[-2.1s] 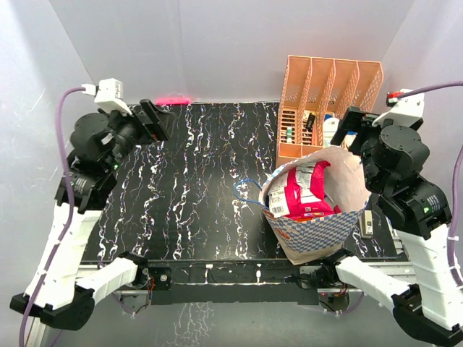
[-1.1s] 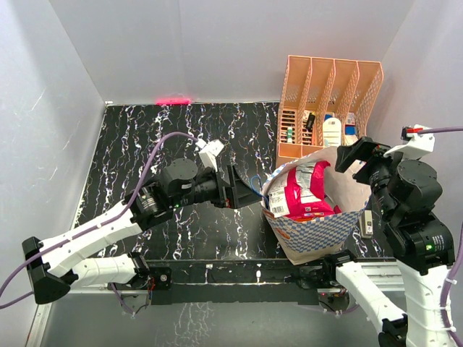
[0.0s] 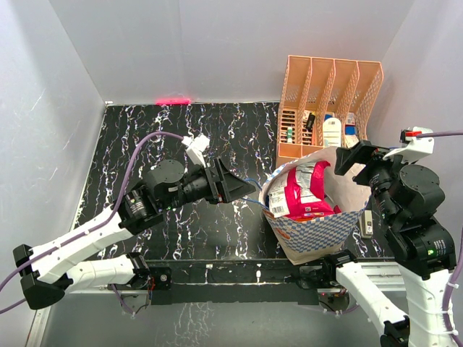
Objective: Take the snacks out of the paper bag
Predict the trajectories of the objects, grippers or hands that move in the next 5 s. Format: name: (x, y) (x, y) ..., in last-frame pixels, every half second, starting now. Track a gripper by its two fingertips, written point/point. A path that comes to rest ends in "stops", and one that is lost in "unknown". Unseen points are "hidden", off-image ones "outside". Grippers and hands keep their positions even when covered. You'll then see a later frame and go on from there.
blue checkered paper bag: (315, 206) (315, 206) (315, 206) (314, 206) (304, 206) (293, 207) (288, 207) stops
pink and white snack pouch: (300, 191) (300, 191) (300, 191) (299, 191) (291, 191) (280, 192) (275, 192) stops
orange snack packet: (310, 217) (310, 217) (310, 217) hidden hidden hidden hidden hidden hidden hidden (284, 218)
small red snack packet: (336, 211) (336, 211) (336, 211) (335, 210) (328, 211) (317, 213) (313, 213) stops
robot's left gripper: (242, 187)/(254, 186) (246, 188)/(252, 187) (247, 187)/(247, 187) (239, 183)/(239, 183) (228, 178)/(228, 178) (211, 176)/(211, 176) (210, 176)/(210, 176) (215, 176)/(215, 176) stops
robot's right gripper: (339, 147)/(371, 153) (338, 147)/(371, 153) (338, 148)/(371, 153) (338, 148)/(370, 153) (336, 148)/(368, 153) (340, 150)/(372, 155) (346, 156)/(374, 169) (332, 154)/(351, 163) (333, 150)/(346, 156) (331, 147)/(345, 153) (331, 143)/(341, 148)

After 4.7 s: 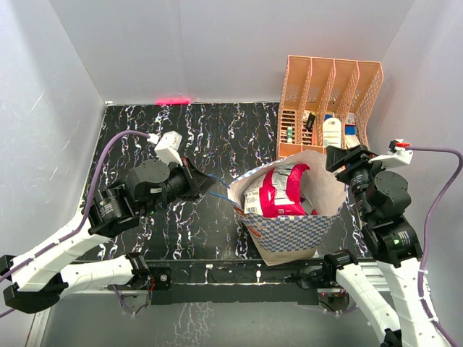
blue checkered paper bag: (288, 207) (286, 206) (282, 204) (283, 198) (289, 192) (287, 192) (284, 193) stops
pink and white snack pouch: (276, 192) (275, 193) (273, 193) (274, 187) (280, 180) (278, 180) (276, 182) (276, 183) stops
orange snack packet: hidden (283, 219) (277, 220) (269, 220) hidden hidden hidden hidden hidden hidden (295, 206)
robot's left gripper: (214, 177)/(214, 177) (214, 177)/(214, 177) (218, 175)/(218, 175) (232, 171)/(232, 171) (248, 175)/(248, 175) (239, 182)/(239, 182) (212, 188)/(219, 188) (238, 172)/(254, 176) (266, 174)/(282, 181) (272, 165)/(289, 172) (273, 158)/(291, 167)
robot's right gripper: (330, 146)/(343, 152) (333, 143)/(340, 146) (337, 138)/(338, 138) (338, 127)/(339, 127) (339, 121)/(339, 121) (319, 120)/(320, 120) (310, 124)/(310, 123) (311, 128)/(312, 128) (310, 134)/(311, 134) (304, 136)/(304, 136) (302, 137)/(303, 136)

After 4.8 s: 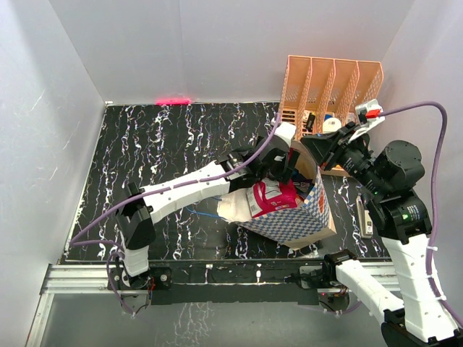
pink and white snack pouch: (274, 186) (276, 187) (270, 184) (271, 174) (256, 160) (208, 138) (183, 123) (148, 151) (134, 174) (152, 165) (153, 166)
robot's left gripper: (270, 162)/(288, 170) (279, 157)/(290, 163) (281, 160)/(281, 160) (280, 149)/(280, 149) (266, 132)/(266, 132) (201, 89)/(201, 89) (165, 90)/(165, 90) (126, 130)/(126, 130) (112, 155)/(112, 155) (141, 140)/(148, 138) (142, 143)/(165, 133)
robot's right gripper: (302, 137)/(303, 136) (302, 138)/(303, 138) (309, 139)/(309, 138) (315, 141)/(315, 141) (323, 147)/(323, 147) (330, 151)/(331, 151) (334, 149)/(335, 149) (332, 147)/(332, 147) stops

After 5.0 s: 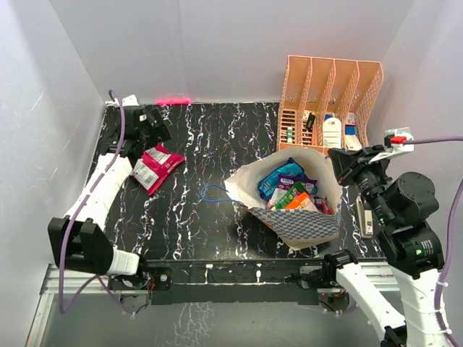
blue checkered paper bag: (288, 197) (287, 197) (286, 195) (288, 196) (290, 196) (294, 198) (295, 198) (296, 198) (296, 190) (281, 189) (280, 190)
pink and white snack pouch: (153, 166) (150, 164) (149, 156) stops
purple snack pouch: (292, 193) (292, 193) (292, 193) (292, 193) (293, 192) (301, 190) (302, 190) (302, 191) (300, 186) (286, 189) (284, 190)
green snack packet: (291, 199) (290, 199) (289, 199) (289, 199) (292, 198) (302, 197) (303, 197) hidden (298, 194) (285, 197) (282, 199)
orange snack packet: (301, 206) (300, 207) (299, 207) (298, 207) (297, 207) hidden hidden hidden (304, 200) (289, 206) (289, 207)
blue snack packet: (282, 179) (282, 179) (281, 178) (282, 178) (285, 179) (296, 179) (298, 179) (299, 178) (292, 173) (278, 174) (276, 178)
robot's left gripper: (143, 143)/(166, 133) (146, 156)/(165, 145) (152, 147)/(169, 135) (189, 146)/(206, 138) (215, 166)/(233, 164) (206, 183)/(227, 183) (197, 179)/(219, 175) (227, 175)/(227, 175) (239, 190)/(239, 190) (235, 202)/(235, 202) (240, 211)/(240, 211)
robot's right gripper: (330, 147)/(330, 147) (326, 147)/(327, 147) (321, 147)/(321, 146) (332, 135)/(333, 135) (346, 133)/(347, 133) (354, 133)/(355, 133) (352, 133)/(353, 133) (357, 130)/(358, 130) (335, 121)/(336, 121) (277, 142)/(278, 142) (269, 152)/(269, 151)

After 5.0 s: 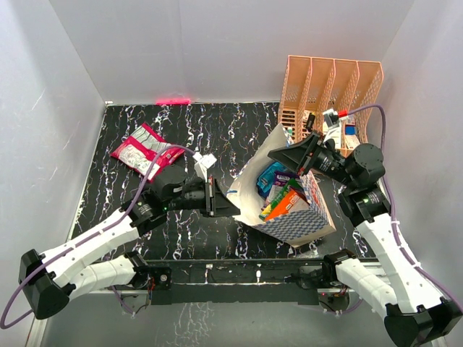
blue checkered paper bag: (280, 190) (279, 190) (269, 197) (267, 196) (265, 193) (260, 198) stops
purple snack pouch: (284, 190) (281, 190) (261, 195) (263, 196) (263, 196) (261, 197) (260, 197) (261, 197) (261, 197) (260, 196) (249, 192)
green snack packet: (282, 199) (278, 200) (263, 205) (261, 205) (261, 205) (260, 207) (259, 207) (259, 208) (259, 209) (257, 210) (248, 209)
orange snack packet: (289, 207) (282, 207) hidden (269, 215) (272, 213) (268, 215) stops
blue snack packet: (276, 178) (273, 177) (255, 180) (250, 180) (251, 180) (250, 182) (250, 183) (252, 184) (256, 184) stops
robot's left gripper: (240, 211)/(240, 211) (243, 220)/(243, 220) (250, 229)/(250, 229) (239, 226)/(240, 226) (202, 186)/(221, 196) (246, 185)/(254, 190) (244, 186)/(250, 189) (238, 190)/(254, 196) (245, 191)/(259, 197) (256, 193)/(256, 193) (246, 188)/(246, 188)
robot's right gripper: (269, 152)/(269, 152) (262, 137)/(262, 137) (236, 141)/(236, 141) (252, 141)/(252, 141) (252, 144)/(253, 144) (261, 140)/(261, 139) (262, 139)/(262, 138) (262, 139)/(263, 138) (263, 140)/(263, 140) (264, 139)/(264, 139) (267, 138)/(267, 137)

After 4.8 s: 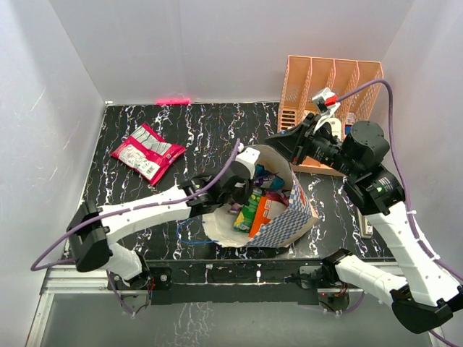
purple snack pouch: (253, 194) (240, 189) (250, 192) (249, 200) (248, 203) (246, 203) (246, 203) (253, 200) (244, 179) (228, 151) (192, 121)
green snack packet: (251, 210) (241, 207) (253, 209) (255, 213) (254, 215) (250, 215) (247, 215) (259, 217) (254, 213) (252, 208) (255, 206)
robot's left gripper: (251, 189)/(251, 189) (237, 186)/(237, 186) (252, 188)/(252, 188) (251, 197)/(252, 197) (248, 196)/(251, 197) (245, 198)/(245, 198) (244, 198)/(244, 198) (259, 201)/(259, 201) (250, 188)/(250, 188) (222, 144)/(222, 144) (201, 117)/(201, 117)
robot's right gripper: (266, 138)/(266, 138) (268, 138)/(269, 138) (269, 139)/(269, 138) (271, 139)/(271, 139) (271, 139)/(271, 139) (271, 139)/(271, 139) (271, 139)/(271, 139) (271, 139)/(271, 139) (273, 138)/(274, 137) (294, 137)/(295, 136) (297, 135)/(298, 135)

